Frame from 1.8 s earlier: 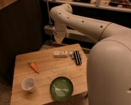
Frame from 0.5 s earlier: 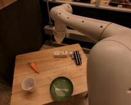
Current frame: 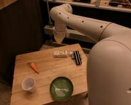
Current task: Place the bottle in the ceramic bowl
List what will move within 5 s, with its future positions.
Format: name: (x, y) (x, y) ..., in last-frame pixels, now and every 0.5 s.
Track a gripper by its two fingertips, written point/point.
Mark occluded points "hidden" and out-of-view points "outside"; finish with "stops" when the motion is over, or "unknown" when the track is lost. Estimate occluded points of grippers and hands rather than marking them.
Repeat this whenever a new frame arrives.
robot's right gripper: (60, 42)/(57, 44) (60, 41)/(57, 43) (61, 37)/(60, 40) (60, 37)/(61, 40) (61, 39)/(59, 42) (72, 44)/(71, 47) (75, 46)/(74, 49) (75, 44)/(74, 47) (74, 44)/(73, 47) (71, 41)/(71, 43) (69, 43)/(68, 51)

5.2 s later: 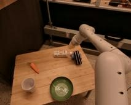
clear bottle with white label: (62, 54) (62, 54) (62, 54) (62, 54) (62, 54) (62, 54) (62, 55) (62, 56) (61, 60) (65, 68) (69, 74)
robot's right gripper: (69, 44)/(68, 53) (67, 44)/(67, 54) (65, 46)/(66, 55) (64, 48)/(65, 57) (64, 49)/(64, 58) (63, 50)/(64, 59) (63, 53)/(63, 56) (64, 54)/(64, 54) (63, 60)/(63, 61) (69, 69)/(69, 70) (72, 74)/(72, 75)

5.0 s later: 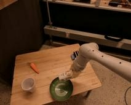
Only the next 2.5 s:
clear bottle with white label: (69, 74) (67, 78) (64, 81) (64, 85) (65, 86) (65, 86)
robot's right gripper: (72, 74)/(72, 75) (70, 76)/(70, 77) (67, 80)/(67, 81) (67, 78)/(70, 88) (68, 76)/(72, 90) (68, 75)/(71, 88)

